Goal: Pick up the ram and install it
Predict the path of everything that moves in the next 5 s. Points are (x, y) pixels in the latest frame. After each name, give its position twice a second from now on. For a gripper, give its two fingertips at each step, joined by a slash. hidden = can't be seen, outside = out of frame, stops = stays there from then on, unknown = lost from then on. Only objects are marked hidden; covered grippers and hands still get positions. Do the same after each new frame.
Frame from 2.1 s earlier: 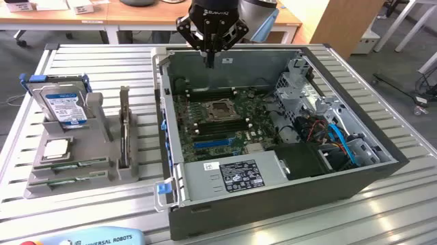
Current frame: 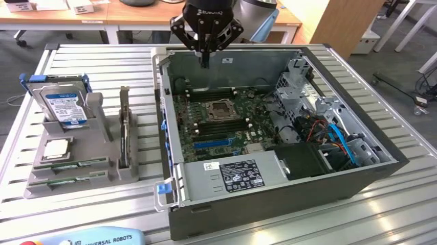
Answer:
gripper: (204, 65)/(204, 65) (200, 65)/(200, 65) (196, 66)/(196, 66) (191, 66)/(191, 66) (186, 66)/(186, 66) (180, 66)/(180, 66) (174, 66)/(174, 66) (167, 66)/(167, 66) (161, 66)/(161, 66) (155, 66)/(155, 66) (147, 66)/(147, 66)

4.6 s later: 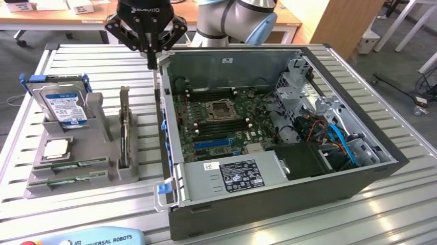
gripper: (153, 66)/(153, 66) (146, 67)/(146, 67) (139, 67)/(139, 67) (132, 67)/(132, 67) (125, 67)/(125, 67) (117, 67)/(117, 67) (110, 68)/(109, 68) (101, 68)/(101, 68) (93, 68)/(93, 68) (85, 68)/(85, 68) (77, 69)/(76, 69)

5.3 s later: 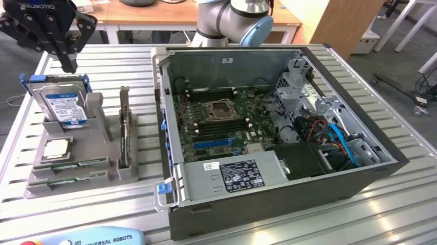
gripper: (72, 69)/(72, 69) (64, 69)/(64, 69) (57, 70)/(57, 70) (54, 70)/(53, 70) (53, 70)/(53, 70) (52, 73)/(52, 73) (51, 76)/(51, 76) (50, 80)/(50, 80) (49, 83)/(49, 83) (48, 86)/(48, 86) (47, 89)/(47, 89)

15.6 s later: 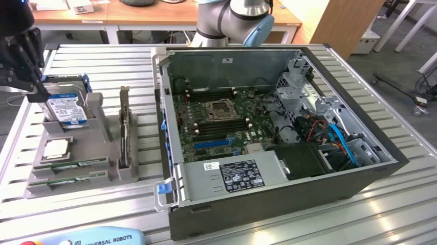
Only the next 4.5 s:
gripper: (41, 99)/(41, 99) (41, 100)/(41, 100) (41, 100)/(41, 100) (46, 99)/(46, 99) (49, 99)/(49, 99) (49, 99)/(49, 100) (50, 96)/(48, 102) (51, 99)/(50, 105) (53, 103)/(52, 109) (55, 106)/(53, 112)

